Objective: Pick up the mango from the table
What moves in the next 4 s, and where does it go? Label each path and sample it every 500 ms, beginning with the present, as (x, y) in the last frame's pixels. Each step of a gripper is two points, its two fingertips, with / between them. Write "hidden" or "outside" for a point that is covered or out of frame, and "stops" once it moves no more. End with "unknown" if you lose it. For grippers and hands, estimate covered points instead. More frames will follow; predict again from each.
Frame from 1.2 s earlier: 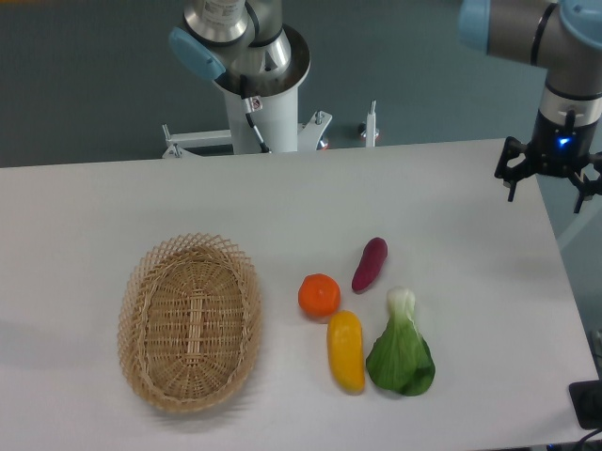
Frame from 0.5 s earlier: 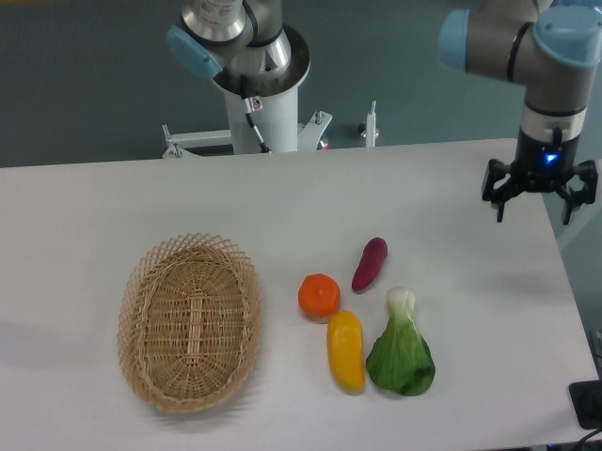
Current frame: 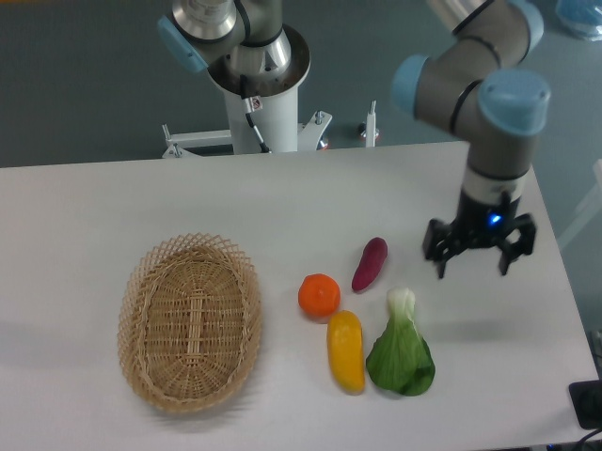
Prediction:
yellow mango: (345, 351) (345, 351) (345, 351) (345, 351) (347, 351) (359, 350) (391, 337) (415, 323) (421, 318)
gripper: (500, 270)/(442, 272) (414, 321)/(361, 321) (377, 330)/(326, 327) (373, 336)/(322, 333) (363, 339)/(330, 337) (368, 339)/(337, 338) (414, 321)/(381, 321) (439, 304)/(403, 302) (438, 304)/(402, 302)

